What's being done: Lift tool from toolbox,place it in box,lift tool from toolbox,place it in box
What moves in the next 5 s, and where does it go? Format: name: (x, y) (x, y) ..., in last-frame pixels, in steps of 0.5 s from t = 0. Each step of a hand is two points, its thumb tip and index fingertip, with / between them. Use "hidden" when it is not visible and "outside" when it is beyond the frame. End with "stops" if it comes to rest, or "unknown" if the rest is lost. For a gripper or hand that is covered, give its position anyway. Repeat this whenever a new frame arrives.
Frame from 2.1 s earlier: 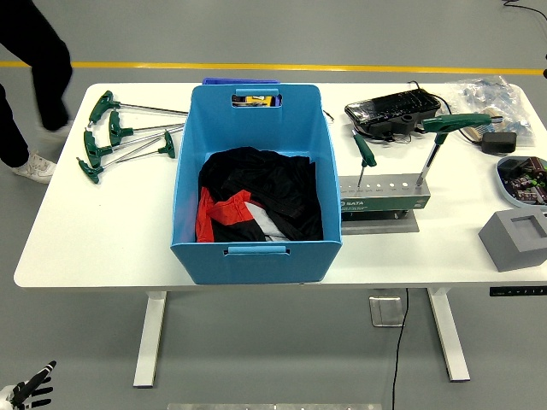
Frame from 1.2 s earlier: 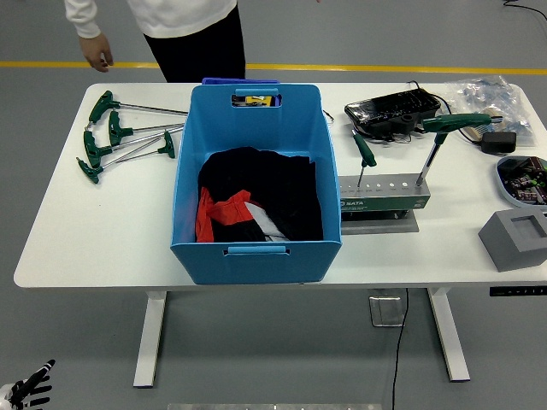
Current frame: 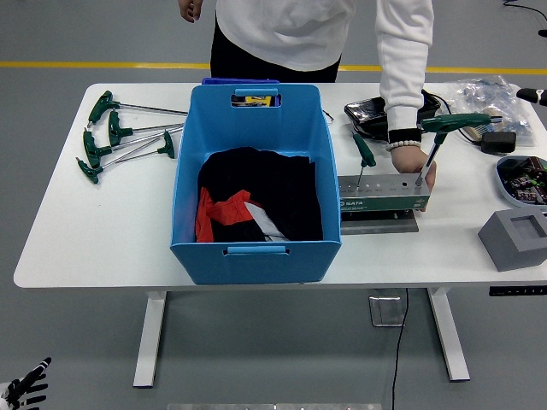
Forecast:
large green T-handle hex key: (446, 143) (446, 143) (446, 143) (447, 144) (448, 145) (448, 145) (446, 144) (447, 137) (446, 130) (444, 116) (444, 96)
right robot hand: (517, 94)/(538, 32) (458, 134)/(468, 83) (426, 136)/(438, 94) (422, 148)/(437, 112) (430, 156)/(443, 122) (429, 155)/(443, 121) (426, 153)/(441, 120) (425, 141)/(444, 109) (422, 125)/(445, 98) (422, 104)/(449, 78) (429, 78)/(456, 51)
human hand on the left: (197, 19)/(192, 22) (204, 27)/(199, 32) (201, 29)/(196, 33) (201, 28)/(196, 32) (202, 26)/(197, 31) (203, 28)/(197, 32) (203, 29)/(197, 33) (203, 30)/(197, 35) (205, 30)/(199, 36) stops
human hand on the right: (402, 180)/(423, 205) (399, 181)/(422, 202) (399, 181)/(422, 202) (399, 181)/(422, 202) (399, 181)/(423, 202) (399, 181)/(423, 202) (398, 181)/(422, 202) (398, 180)/(424, 199) (398, 179)/(425, 197) (397, 178)/(424, 195) (396, 178)/(422, 193)

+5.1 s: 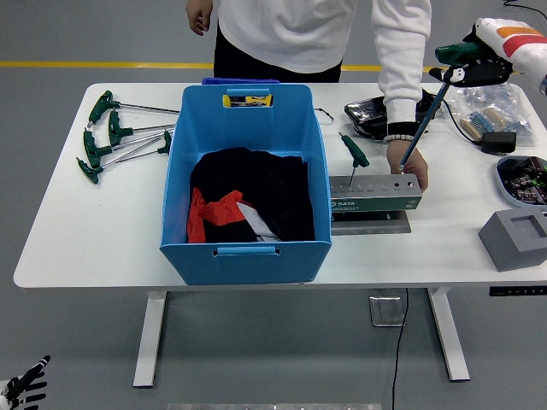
large green T-handle hex key: (444, 92) (432, 70) (338, 104) (315, 106) (285, 113) (249, 150) (234, 185) (207, 206) (180, 227) (179, 230) (196, 198)
small green T-handle hex key: (355, 159) (356, 159) (363, 169) (356, 166) (362, 163) stops
right robot hand: (430, 73)/(457, 46) (420, 46)/(449, 19) (315, 91)/(338, 55) (290, 94)/(309, 55) (259, 102)/(277, 61) (232, 141)/(241, 103) (241, 177)/(231, 134) (248, 172)/(227, 119) (273, 167)/(258, 115) (327, 183)/(314, 136) (350, 193)/(340, 158)
human hand on the left: (208, 31)/(203, 36) (209, 29)/(204, 33) (202, 40)/(197, 45) (184, 33)/(179, 38) (195, 29)/(189, 34) (199, 30)/(193, 34) (207, 24)/(202, 28) outside outside (149, 159)/(143, 182) (177, 180)/(166, 194)
human hand on the right: (396, 178)/(421, 193) (398, 178)/(424, 193) (391, 145)/(415, 155) (361, 154)/(383, 176) (349, 164)/(365, 189) (340, 167)/(356, 183) (330, 176)/(346, 184) stops

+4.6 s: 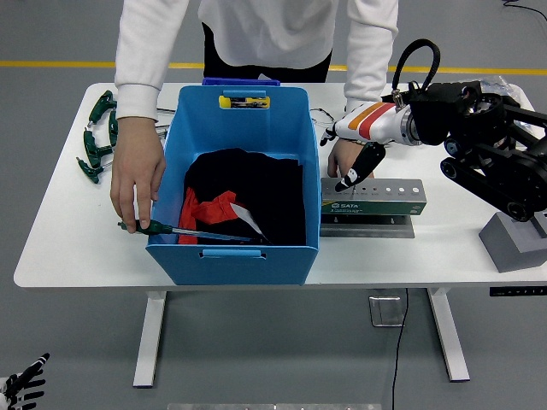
large green T-handle hex key: (179, 231) (200, 190) (235, 190) stops
small green T-handle hex key: (362, 161) (361, 161) (360, 163) (359, 165) (361, 167) (365, 170) (364, 171) (358, 159) (345, 129) (318, 107) (282, 117)
green and grey metal tool rack: (373, 208) (373, 208) (373, 208) (373, 208) (374, 208) (378, 211) (377, 212) (370, 213) (365, 210) (362, 203) (359, 196)
right robot hand: (336, 189)/(321, 143) (354, 194)/(344, 162) (361, 196)/(352, 169) (362, 197)/(354, 173) (365, 198)/(361, 178) (366, 196)/(368, 180) (356, 188)/(364, 176) (341, 167)/(352, 150) (323, 133)/(339, 109) (295, 113)/(314, 86) (260, 128)/(275, 100)
human hand on the left: (155, 199)/(145, 227) (183, 175)/(171, 185) (251, 160)/(235, 164) (205, 90)/(198, 95) (181, 47)/(177, 52) (190, 47)/(185, 53) (200, 52)/(197, 58) (204, 53)/(201, 59) (204, 53)/(202, 60) (206, 49)/(203, 56) (205, 39)/(202, 45)
human hand on the right: (332, 177)/(346, 184) (332, 177)/(346, 184) (333, 177)/(347, 184) (334, 177)/(348, 184) (337, 178)/(349, 185) (346, 179)/(357, 184) (354, 179)/(367, 184) (348, 180)/(365, 184) (346, 176)/(360, 182) (344, 160)/(356, 167) (329, 120)/(342, 126)

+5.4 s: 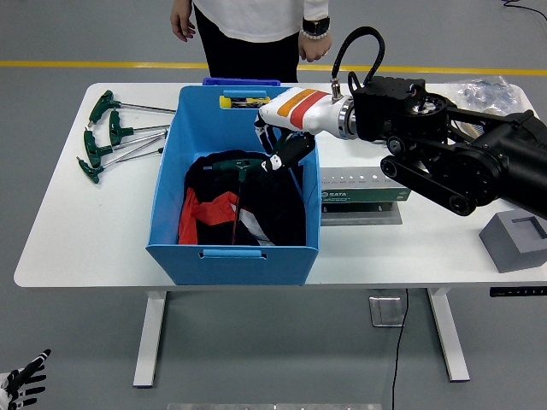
small green T-handle hex key: (285, 157) (268, 231) stops
left robot hand: (49, 351)/(44, 366) (50, 349)/(46, 366) (51, 351)/(46, 368) (51, 353)/(46, 369) (52, 355)/(47, 371) (50, 358)/(45, 374) (45, 368)/(39, 385) (40, 378)/(35, 394) outside outside (37, 384)/(31, 405)
right robot hand: (263, 167)/(267, 150) (269, 189)/(249, 134) (301, 141)/(294, 90) (367, 80)/(367, 40) (509, 49)/(480, 42) (541, 97)/(518, 95) (545, 112)/(543, 115) (545, 111)/(539, 112) (545, 98)/(538, 96) (545, 93)/(536, 88) (545, 92)/(526, 87)
human hand on the right: (303, 59)/(310, 61) (223, 25)/(230, 27) outside outside outside outside outside outside outside outside outside

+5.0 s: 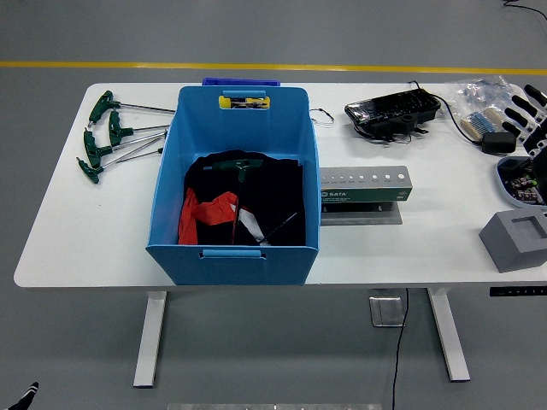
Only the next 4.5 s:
left robot hand: (37, 384)/(31, 405) (35, 395)/(30, 408) (32, 398)/(26, 408) stops
right robot hand: (545, 92)/(526, 87) (545, 99)/(520, 95) (545, 99)/(517, 94) (545, 98)/(515, 92) (545, 97)/(514, 90) (545, 97)/(511, 89) (544, 98)/(506, 91) stops

